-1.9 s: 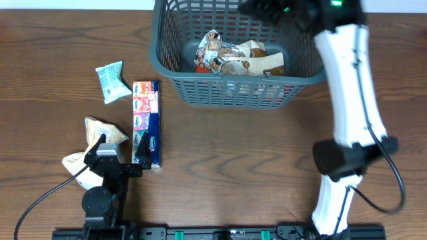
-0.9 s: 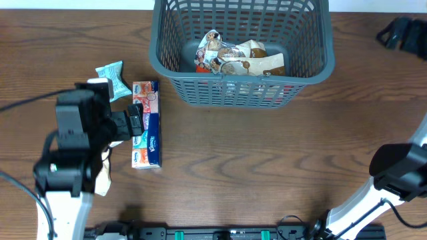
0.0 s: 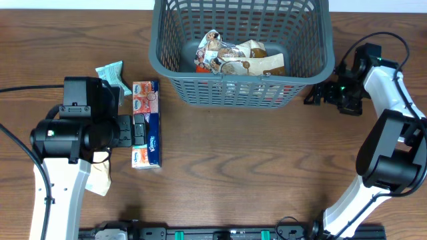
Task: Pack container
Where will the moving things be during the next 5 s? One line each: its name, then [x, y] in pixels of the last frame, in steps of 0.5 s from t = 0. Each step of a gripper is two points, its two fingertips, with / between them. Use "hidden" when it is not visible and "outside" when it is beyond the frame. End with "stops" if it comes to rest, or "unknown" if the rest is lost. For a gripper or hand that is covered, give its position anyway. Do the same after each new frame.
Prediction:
Kleenex tissue multipack: [146, 125] [146, 125] [146, 125] [146, 125] [146, 125] [146, 125] [148, 126] [142, 111] [113, 87] [120, 51] [147, 5]
robot's left gripper: [105, 130]/[143, 128] [114, 126]/[149, 126] [123, 122]/[154, 123] [131, 119]/[162, 123] [131, 129]/[161, 131] [132, 132]/[162, 135] [141, 135]/[153, 136] [137, 124]/[149, 124] [109, 98]/[123, 97] [109, 41]/[124, 39] [143, 2]/[157, 6]

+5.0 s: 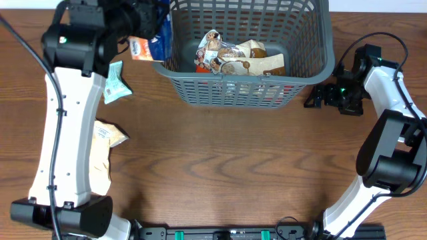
Kleenex tissue multipack: [147, 5] [181, 21] [210, 29] [232, 45] [225, 57] stops
robot's left gripper: [143, 2]/[157, 6] [177, 11]/[188, 20] [200, 19]/[207, 30] [216, 47]/[222, 62] [207, 32]/[221, 64] outside/[181, 25] [94, 5]/[136, 31] [58, 35]/[105, 48] [55, 72]/[101, 73] [76, 142]/[115, 139] [80, 135]/[113, 146]

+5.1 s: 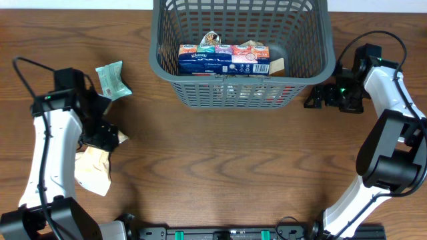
beige pouch: [95, 156] [95, 156] [95, 156] [95, 155] [96, 149] [101, 125] [105, 101] [116, 44] [151, 27] [195, 37] [207, 57]
robot's left gripper: [75, 133]/[109, 143] [77, 143]/[109, 154] [74, 145]/[105, 155] [79, 147]/[109, 156] [95, 148]/[99, 148] [98, 146]/[99, 146] [106, 114]/[106, 114] [111, 31]/[112, 31] [148, 10]/[149, 10] [197, 25]/[198, 25] [207, 57]/[207, 58]

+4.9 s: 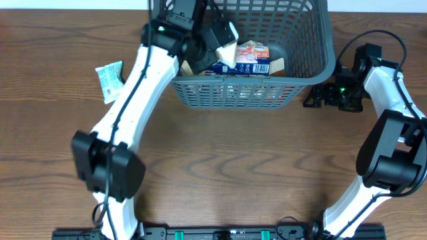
robot's left gripper: [208, 53]/[208, 53] [201, 47]/[210, 67] [192, 7]/[208, 41] outside/[143, 9] [54, 39]/[95, 26] [76, 68]/[107, 51] [89, 83]/[118, 71] [95, 90]/[123, 80] [96, 87]/[125, 80] [98, 92]/[127, 85] [100, 93]/[127, 86]

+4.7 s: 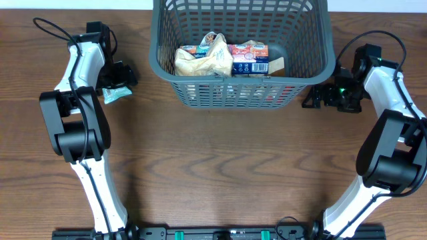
small teal packet: [113, 82] [114, 82] [115, 83] [108, 69] [110, 39] [155, 19] hidden hidden hidden hidden hidden
robot's left gripper: [99, 94]/[128, 86] [105, 93]/[124, 88] [110, 93]/[117, 92] [109, 90]/[113, 89] [93, 39]/[98, 38] [154, 8]/[159, 10] [203, 6]/[205, 9] [209, 42]/[210, 44] [202, 35]/[214, 63] [200, 13]/[216, 46] outside/[194, 15]
robot's right gripper: [309, 105]/[336, 109] [309, 105]/[336, 109] [309, 105]/[336, 109] [309, 105]/[336, 109] [309, 105]/[336, 109] [309, 105]/[336, 109] [309, 105]/[336, 109] [309, 105]/[336, 109] [309, 104]/[337, 108] [309, 104]/[337, 108] [312, 95]/[340, 99]

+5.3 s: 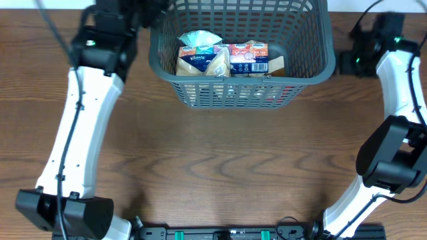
robot's left gripper: outside outside [29, 48]/[76, 36] [54, 116]/[99, 106] [62, 124]/[106, 116] [76, 150]/[116, 142] [79, 160]/[119, 153] stops
robot's right gripper: [331, 63]/[363, 64] [358, 23]/[396, 26] [370, 39]/[416, 44] [314, 118]/[353, 121] [304, 134]/[341, 135] [303, 137]/[340, 138] [305, 128]/[342, 129] [307, 118]/[344, 120] [308, 124]/[345, 126] [308, 130]/[344, 132] [309, 133]/[344, 138]

